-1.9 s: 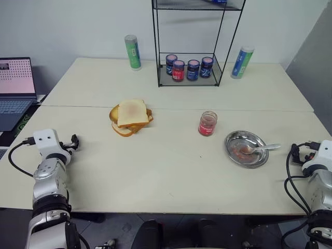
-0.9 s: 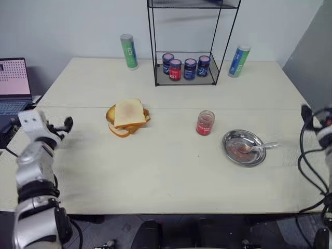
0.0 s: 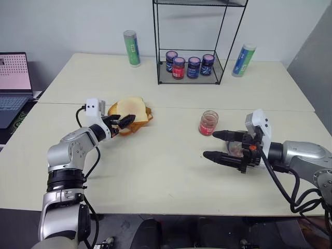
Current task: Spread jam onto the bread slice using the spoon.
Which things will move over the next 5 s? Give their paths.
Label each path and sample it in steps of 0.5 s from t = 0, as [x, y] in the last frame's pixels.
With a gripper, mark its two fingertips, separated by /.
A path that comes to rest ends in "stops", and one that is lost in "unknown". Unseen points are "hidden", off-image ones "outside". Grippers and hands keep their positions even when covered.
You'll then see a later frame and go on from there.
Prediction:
white bread slice: [132, 112] [132, 112] [132, 112] [131, 110] [167, 139] [181, 164] [187, 157] [191, 149] [192, 153] [194, 154] [190, 154]
left gripper: [135, 116]/[120, 116] [130, 121]/[119, 124] [128, 119]/[126, 123] [120, 116]/[119, 119] [153, 131]/[152, 134] [170, 146]/[171, 149] [179, 138]/[180, 141] [184, 132]/[186, 135] [183, 131]/[186, 140] [179, 109]/[187, 128] [199, 121]/[207, 143]
right gripper: [203, 154]/[212, 134] [202, 155]/[212, 135] [203, 154]/[213, 134] [204, 153]/[213, 133] [221, 160]/[230, 142] [226, 164]/[235, 147] [227, 163]/[238, 146] [226, 161]/[238, 144] [231, 163]/[243, 148] [253, 167]/[269, 159] [266, 147]/[268, 142]

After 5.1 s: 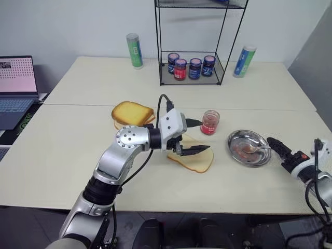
metal spoon: [261, 148] [259, 147] [257, 142] [252, 115] [229, 105] [216, 109] [214, 110] [216, 108] [218, 106] [220, 106] [224, 107]
left gripper: [203, 123]/[211, 146] [205, 121]/[212, 145] [201, 120]/[209, 142] [185, 115]/[194, 134] [178, 109]/[189, 125] [176, 113]/[188, 128] stops
right gripper: [269, 143]/[268, 138] [270, 143]/[268, 135] [269, 136]/[268, 131] [265, 104]/[264, 99] [236, 92]/[235, 87] [216, 99]/[214, 94] [214, 100]/[212, 95] [219, 98]/[218, 93] [225, 95]/[223, 90] [230, 98]/[228, 92] [238, 101]/[237, 95]

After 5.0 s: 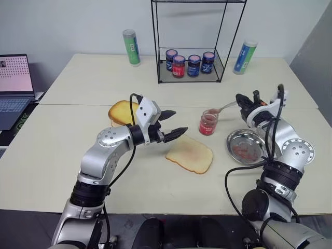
metal spoon: [224, 107] [222, 98] [190, 140] [191, 139] [189, 136] [186, 135] [192, 141] [210, 141] [193, 145] [194, 144] [203, 149]
left gripper: [176, 112]/[188, 128] [172, 126]/[178, 146] [161, 146]/[166, 167] [160, 149]/[166, 169] [160, 148]/[167, 168] [162, 145]/[169, 164] [162, 144]/[169, 164] [163, 144]/[170, 162] stops
right gripper: [238, 101]/[237, 95] [238, 87]/[237, 79] [193, 126]/[191, 121] [192, 127]/[190, 122] [189, 125]/[187, 119] [187, 122]/[184, 118] [196, 131]/[193, 126] [216, 132]/[214, 127] [203, 137]/[201, 132] [204, 137]/[202, 132] [213, 142]/[211, 137]

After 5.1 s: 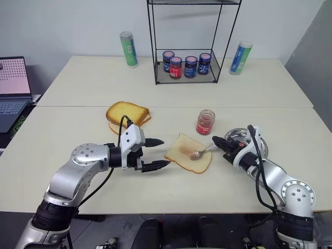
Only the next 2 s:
metal spoon: [205, 150] [219, 146] [259, 134] [262, 144] [260, 146]
left gripper: [164, 142]/[171, 162] [172, 139]/[179, 159] [205, 130]/[210, 154] [216, 139]/[219, 161] [213, 135]/[216, 157]
right gripper: [215, 143]/[213, 137] [231, 138]/[229, 132] [276, 129]/[274, 122] [277, 139]/[275, 132] [286, 143]/[282, 128]

